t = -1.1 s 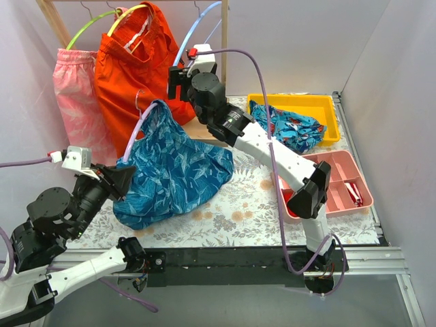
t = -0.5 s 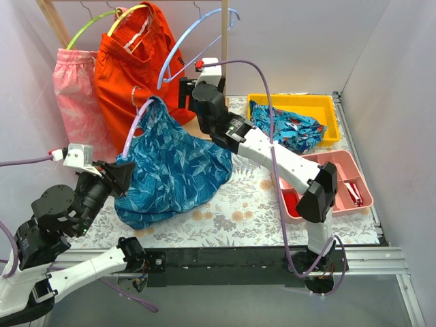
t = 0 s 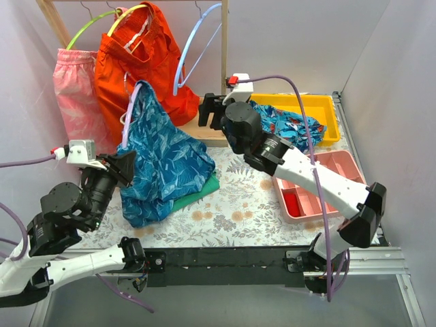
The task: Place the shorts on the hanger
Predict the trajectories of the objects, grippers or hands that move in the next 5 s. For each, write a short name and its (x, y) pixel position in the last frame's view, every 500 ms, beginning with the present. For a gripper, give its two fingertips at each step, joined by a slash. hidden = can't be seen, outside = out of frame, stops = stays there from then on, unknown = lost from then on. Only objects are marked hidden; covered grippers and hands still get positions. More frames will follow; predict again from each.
blue leaf-print shorts: (162, 162) (175, 150) (178, 143) (178, 139) (173, 122) (168, 104) (165, 95) (162, 95) stops
lavender hanger: (134, 109) (164, 94) (176, 84) (162, 71) (156, 53) (152, 33) (148, 25) (145, 27) (146, 29) stops
light blue hanger: (198, 42) (199, 42) (205, 44) (206, 43) (208, 41) (209, 42) (204, 43) (202, 44) (199, 44) stops
robot's left gripper: (130, 149)/(135, 149) (159, 135)/(165, 136) (173, 123)/(179, 124) (155, 99)/(160, 98) (147, 78)/(151, 78) (143, 62)/(147, 62) (139, 53)/(143, 53) (132, 57)/(136, 56) (124, 59)/(142, 56) (111, 51)/(135, 45) (169, 99)/(189, 100)
robot's right gripper: (200, 105)/(224, 104) (217, 114)/(240, 113) (222, 118)/(245, 117) (230, 120)/(252, 118) (231, 120)/(254, 118) (231, 121)/(253, 119) (231, 121)/(253, 119) (230, 122)/(253, 119) (229, 127)/(252, 124) (231, 132)/(253, 130) (244, 151)/(266, 150)

